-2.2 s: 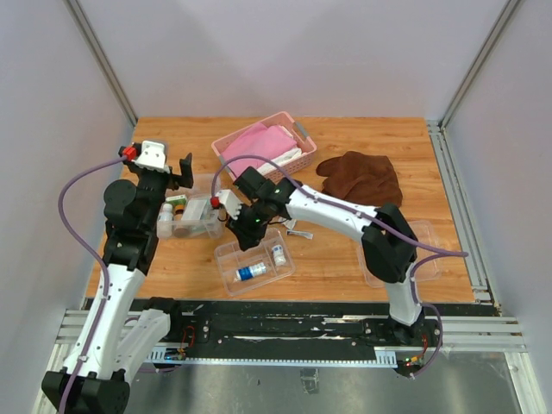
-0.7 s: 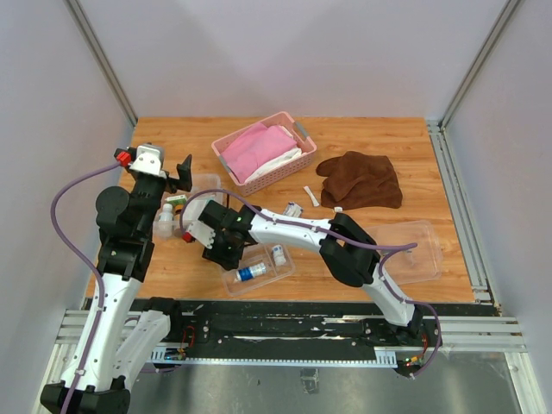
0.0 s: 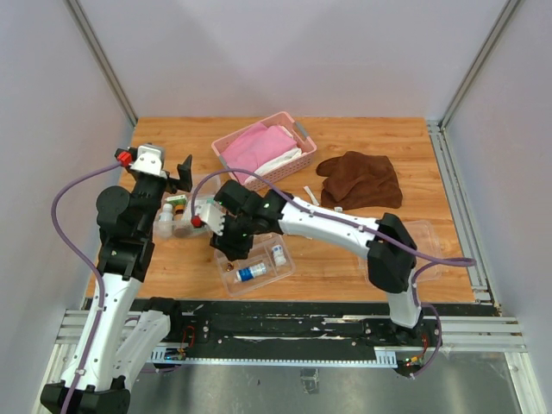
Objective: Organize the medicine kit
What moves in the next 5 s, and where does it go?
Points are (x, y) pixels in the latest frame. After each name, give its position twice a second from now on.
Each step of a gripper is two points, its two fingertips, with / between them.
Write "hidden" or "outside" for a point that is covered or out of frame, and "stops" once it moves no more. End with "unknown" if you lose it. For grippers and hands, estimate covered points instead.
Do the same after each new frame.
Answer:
small silver tube: (299, 234) (299, 234) (299, 234) (299, 234) (299, 234) (299, 234) (301, 234) (282, 231) (263, 237) (253, 249) (251, 254)
left gripper: (191, 155)/(149, 143) (214, 182)/(181, 161) (230, 202)/(207, 179) (249, 207)/(227, 183) (251, 207)/(228, 183) (249, 207)/(225, 183) (245, 205)/(222, 181) (227, 184)/(196, 168) (206, 167)/(169, 159) (191, 158)/(150, 154) (189, 156)/(147, 154)
right gripper: (229, 260)/(241, 258) (287, 230)/(298, 231) (313, 216)/(325, 216) (316, 221)/(329, 221) (308, 230)/(320, 228) (301, 237)/(310, 233) (302, 236)/(308, 233) (285, 232)/(289, 229) (267, 238)/(270, 235) (257, 249)/(259, 247) (254, 253)/(259, 250)

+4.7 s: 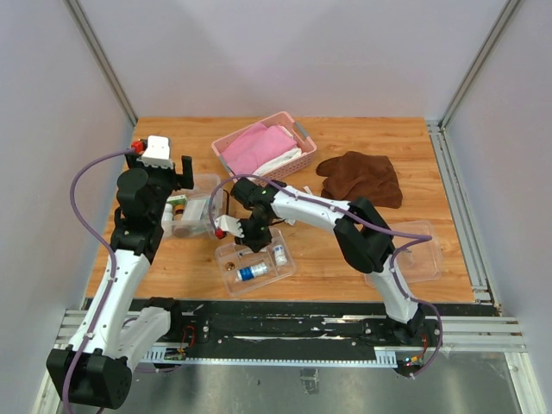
slim white packet: (311, 196) (311, 196) (311, 196) (311, 196) (311, 196) (312, 196) (311, 196) (290, 209) (267, 233) (255, 251) (252, 254)
right gripper: (254, 252)/(257, 249) (254, 254)/(260, 250) (267, 220)/(276, 217) (304, 194)/(313, 189) (309, 199)/(316, 194) (310, 198)/(315, 195) (310, 198)/(314, 195) (291, 210)/(295, 208) (270, 234)/(273, 232) (257, 252)/(260, 249) (252, 256)/(256, 253)

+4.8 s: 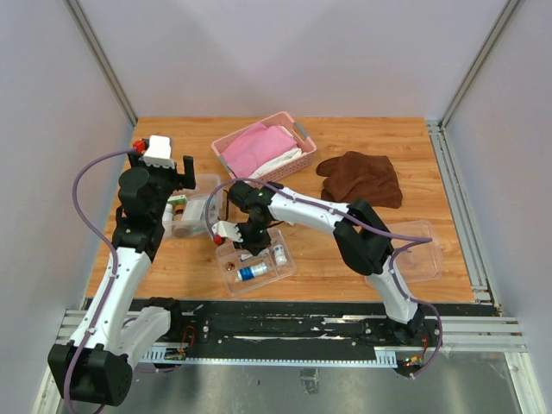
white printed sachets: (291, 212) hidden (291, 212) (291, 212) (291, 212) (291, 212) (291, 212) hidden hidden (294, 210) (293, 201)
left gripper: (190, 156)/(148, 153) (190, 156)/(148, 153) (193, 157)/(151, 152) (201, 162)/(162, 153) (242, 182)/(219, 169) (290, 204)/(281, 188) (298, 216)/(289, 201) (297, 224)/(288, 210) (294, 224)/(288, 213) (289, 224)/(287, 218) (285, 217)/(284, 213)
right gripper: (254, 255)/(257, 253) (250, 257)/(255, 254) (250, 256)/(256, 252) (260, 237)/(268, 234) (306, 205)/(315, 203) (346, 190)/(356, 191) (349, 195)/(360, 196) stops

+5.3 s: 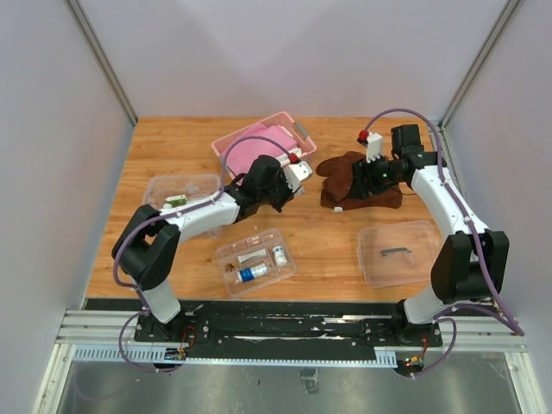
white printed sachets: (292, 192) (270, 225) (260, 241) (258, 247) (256, 253) stops
left gripper: (282, 210)/(281, 205) (261, 235)/(260, 230) (252, 248)/(250, 244) (251, 253)/(249, 249) (249, 258)/(248, 254) (252, 260)/(249, 253) (254, 260)/(249, 251) (253, 260)/(248, 251) (250, 260)/(247, 254) (252, 260)/(249, 253) (255, 260)/(250, 250)

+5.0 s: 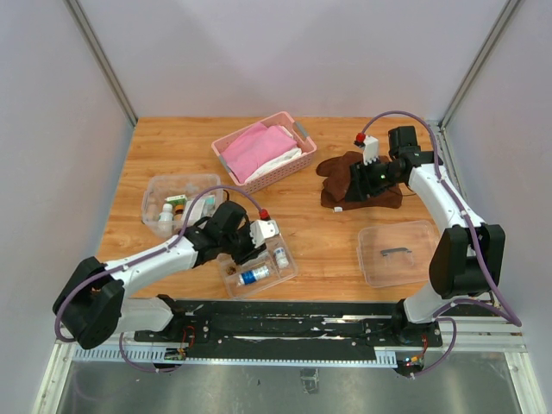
clear divided tray: (257, 264) (257, 264) (257, 264) (257, 264) (257, 264) (257, 264) (258, 265) (259, 267) (259, 267) (259, 268) (267, 270)
clear medicine box: (183, 205) (183, 205) (183, 205) (183, 205) (186, 205) (201, 206) (221, 207) (232, 208) stops
left gripper: (255, 260)/(250, 250) (256, 244)/(249, 233) (240, 211)/(228, 199) (220, 198)/(207, 186) (231, 213)/(222, 203) (247, 219)/(238, 212) (267, 217)/(257, 212) (276, 210)/(263, 207) (255, 198)/(239, 192) (220, 194)/(207, 184) (211, 208)/(199, 201)
right gripper: (345, 200)/(356, 201) (330, 208)/(343, 208) (308, 228)/(322, 225) (299, 240)/(312, 234) (300, 240)/(313, 234) (301, 240)/(314, 234) (300, 244)/(313, 238) (293, 251)/(306, 246) (289, 256)/(299, 251) stops

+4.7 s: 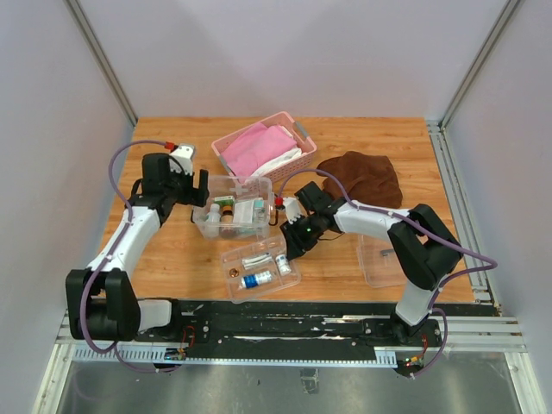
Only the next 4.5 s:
clear divided tray: (260, 269) (273, 271) (302, 270) (308, 269) (309, 270) (311, 270) (311, 262) (300, 235) (283, 212) (276, 195)
clear medicine box: (232, 208) (240, 209) (265, 207) (272, 206) stops
small round copper tin: (234, 273) (246, 279) (279, 282) (285, 281) (286, 283) (288, 284) (289, 278) (274, 249) (255, 218) (250, 196)
slim white packet: (257, 261) (267, 263) (295, 261) (302, 260) (303, 262) (304, 262) (304, 254) (293, 225) (280, 203) (275, 187)
white printed sachets: (257, 261) (267, 263) (295, 261) (302, 260) (303, 262) (304, 262) (304, 253) (293, 225) (280, 202) (275, 186)
left gripper: (204, 204)/(194, 191) (217, 212)/(204, 209) (240, 215)/(227, 216) (247, 212)/(233, 215) (246, 209)/(231, 213) (244, 200)/(228, 207) (241, 187)/(225, 194) (236, 176)/(221, 183) (230, 171)/(217, 180) (229, 170)/(215, 180)
right gripper: (289, 259)/(295, 255) (296, 254)/(301, 252) (317, 243)/(322, 240) (327, 246)/(332, 244) (330, 249)/(334, 247) (331, 247)/(335, 245) (331, 237)/(335, 234) (323, 211)/(328, 210) (311, 197)/(315, 196) (307, 188)/(311, 186)

